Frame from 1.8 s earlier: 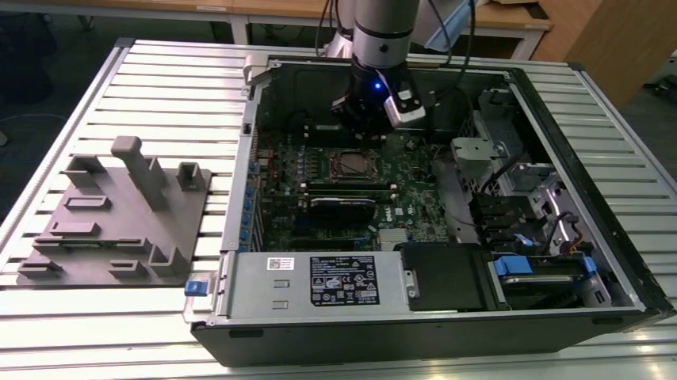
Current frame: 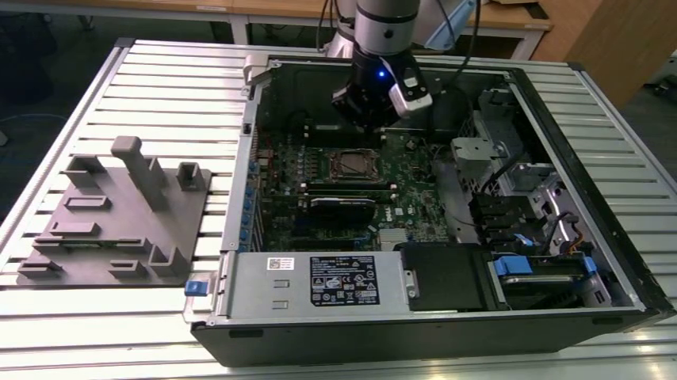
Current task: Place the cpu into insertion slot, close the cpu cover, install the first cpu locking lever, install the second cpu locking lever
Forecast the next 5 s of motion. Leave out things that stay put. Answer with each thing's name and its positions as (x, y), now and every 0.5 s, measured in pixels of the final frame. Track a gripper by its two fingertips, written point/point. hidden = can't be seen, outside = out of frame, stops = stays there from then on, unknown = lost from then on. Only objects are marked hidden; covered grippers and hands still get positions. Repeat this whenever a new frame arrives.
gripper: (365, 149)/(365, 149) (365, 152)/(365, 152) (365, 155)/(365, 155) (365, 159)/(365, 159) (366, 164)/(366, 164) stops

